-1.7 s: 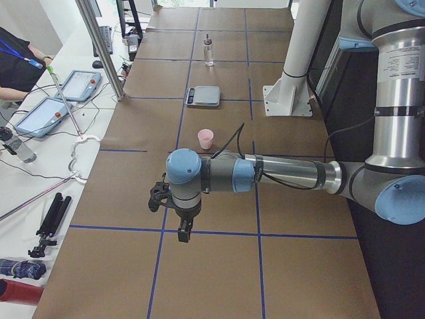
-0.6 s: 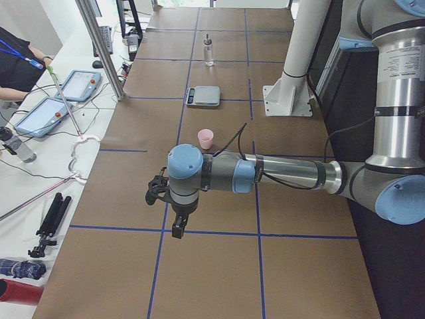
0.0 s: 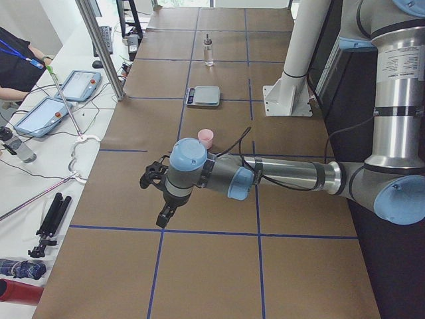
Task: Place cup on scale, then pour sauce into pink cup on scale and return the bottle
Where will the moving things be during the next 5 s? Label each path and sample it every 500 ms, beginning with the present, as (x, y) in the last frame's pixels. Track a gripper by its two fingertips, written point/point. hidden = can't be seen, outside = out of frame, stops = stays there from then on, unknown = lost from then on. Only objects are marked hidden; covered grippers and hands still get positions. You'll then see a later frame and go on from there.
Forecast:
pink cup: (206, 139) hidden hidden hidden hidden (206, 139) (208, 138) (207, 122) (205, 104) (204, 87) (205, 86)
robot's left gripper: (164, 224)/(178, 203) (139, 190)/(159, 176) (155, 154)/(171, 141) (181, 138)/(190, 123) (199, 140)/(204, 127) (205, 145)/(207, 137) (206, 142)/(206, 140) (205, 133)/(206, 132) (202, 103)/(202, 103) (202, 87)/(202, 87) (203, 87)/(203, 87)

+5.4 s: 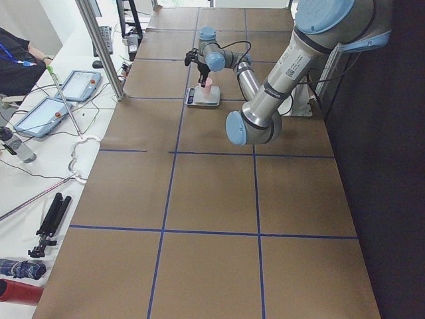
robot's left gripper: (203, 87)/(204, 87) (205, 88)/(205, 87) (203, 90)/(206, 83) (195, 93)/(202, 83) (171, 117)/(183, 109) (153, 193)/(168, 177) (177, 254)/(188, 230) (186, 257)/(196, 231) stops
robot's right gripper: (210, 3)/outside (210, 3)/outside (210, 3)/outside (210, 4)/(208, 1) (215, 10)/(214, 9) (221, 21)/(221, 20) (226, 34)/(225, 30) (225, 44)/(225, 38) (221, 55)/(221, 49) (219, 58)/(219, 51) (216, 57)/(216, 50)

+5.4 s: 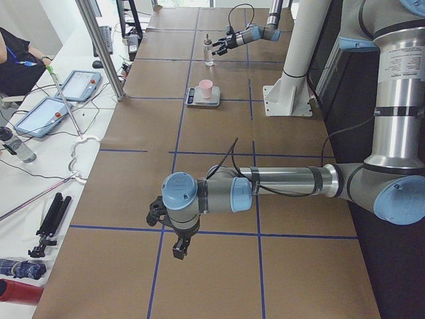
clear glass sauce bottle: (209, 52) (209, 52) (208, 52) (207, 49) (205, 46) (204, 44) (202, 44) (201, 44) (201, 48) (203, 53) (203, 57)
robot's right gripper: (212, 55)/(213, 48) (207, 55)/(208, 47) (205, 54)/(206, 46) (203, 54)/(204, 49) (200, 49)/(201, 44) (199, 46)/(200, 40) (198, 47)/(197, 41) (196, 52)/(195, 42) (200, 54)/(199, 43) (201, 62)/(199, 51) (200, 65)/(198, 55)

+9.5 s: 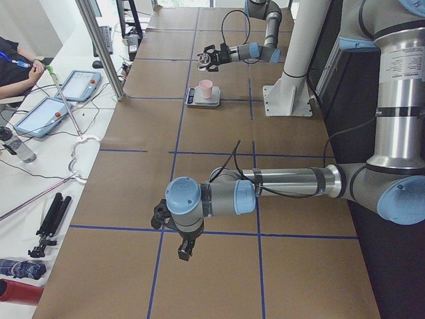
clear glass sauce bottle: (203, 60) (204, 59) (205, 58) (206, 57) (208, 52) stops
robot's right gripper: (200, 68)/(198, 57) (199, 66)/(198, 57) (201, 63)/(200, 55) (201, 58)/(202, 52) (204, 53)/(205, 48) (204, 52)/(205, 47) stops

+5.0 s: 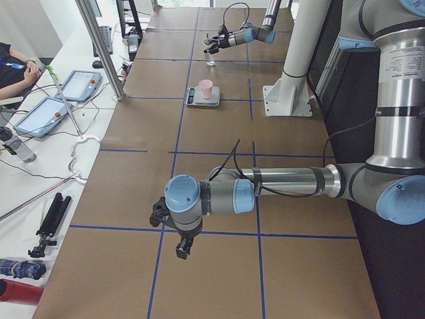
robot's right gripper: (205, 53)/(207, 45) (206, 54)/(208, 46) (209, 54)/(210, 47) (213, 53)/(213, 46) (217, 53)/(217, 46) (221, 50)/(220, 44) (221, 47)/(221, 40) (219, 44)/(219, 36) (215, 39)/(215, 29) (209, 30)/(209, 17) (203, 19)/(202, 6)

